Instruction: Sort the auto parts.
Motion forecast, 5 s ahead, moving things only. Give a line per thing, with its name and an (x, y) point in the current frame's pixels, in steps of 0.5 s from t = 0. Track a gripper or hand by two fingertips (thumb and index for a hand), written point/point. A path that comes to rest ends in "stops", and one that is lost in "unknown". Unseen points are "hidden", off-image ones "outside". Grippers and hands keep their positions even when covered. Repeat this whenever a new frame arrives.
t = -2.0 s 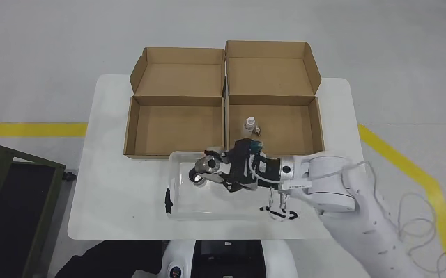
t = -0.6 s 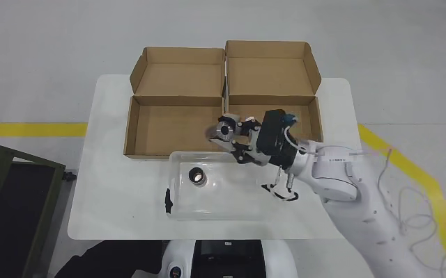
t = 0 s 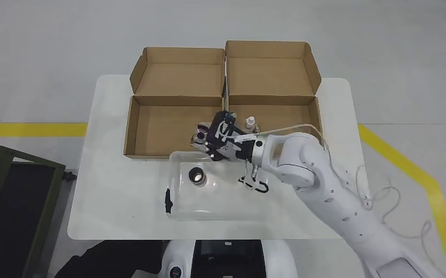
robot's right gripper: (192, 143)/(198, 130) (191, 143)/(197, 131) (193, 137)/(199, 127) (195, 140)/(201, 130) (196, 142)/(203, 131) (191, 142)/(200, 126) (184, 161)/(194, 138) (190, 197)/(202, 157) (194, 192)/(203, 159) (190, 192)/(199, 161) (189, 188)/(194, 169)

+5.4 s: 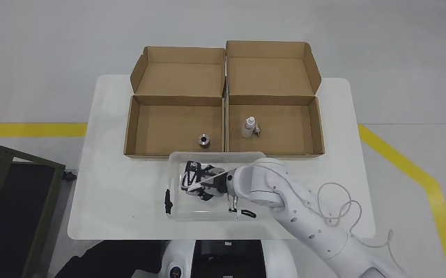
black cylindrical metal sleeve: (197, 178) (204, 166) (211, 154) (216, 145) (206, 146) (190, 146) (176, 137) (172, 133) (175, 131) (178, 137) (180, 142)
human hand: outside outside outside outside outside outside (68, 275)/(43, 277) (73, 265)/(43, 270) (81, 260)/(51, 266) (83, 262)/(53, 268) (84, 265)/(52, 270)
robot's right gripper: (187, 192)/(192, 172) (189, 189)/(194, 167) (197, 169)/(205, 143) (206, 158)/(214, 132) (197, 160)/(204, 137) (183, 158)/(191, 138) (172, 148)/(181, 130) (166, 142)/(175, 126) (169, 139)/(179, 124) (171, 141)/(181, 127) (164, 151)/(185, 117)

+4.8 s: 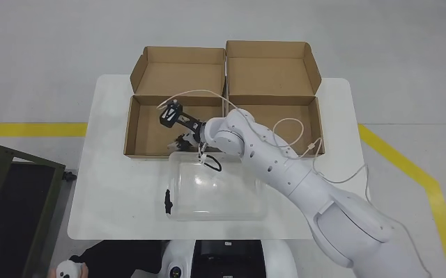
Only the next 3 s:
robot's right gripper: (168, 148)/(186, 122) (156, 157)/(176, 117) (171, 181)/(188, 133) (208, 180)/(227, 131) (254, 177)/(279, 132) (284, 181)/(314, 140) (293, 182)/(325, 142)

